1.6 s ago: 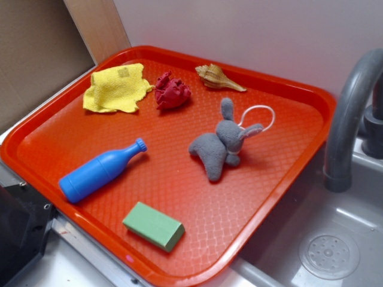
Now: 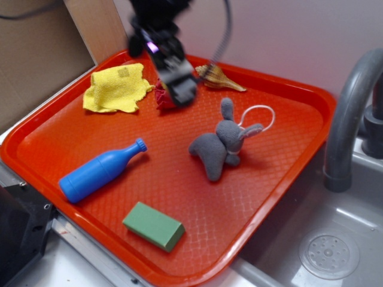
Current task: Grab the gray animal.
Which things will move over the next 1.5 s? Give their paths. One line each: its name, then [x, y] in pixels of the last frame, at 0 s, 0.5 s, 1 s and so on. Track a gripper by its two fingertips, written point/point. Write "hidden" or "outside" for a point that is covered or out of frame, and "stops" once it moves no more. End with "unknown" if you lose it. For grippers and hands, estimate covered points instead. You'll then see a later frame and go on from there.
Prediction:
gray plush bunny: [221, 142] [221, 142] [221, 143] [194, 146]
robot's right gripper: [169, 65]/[184, 95] [195, 123]/[215, 149] [209, 148]/[230, 174] [175, 129]/[192, 151]

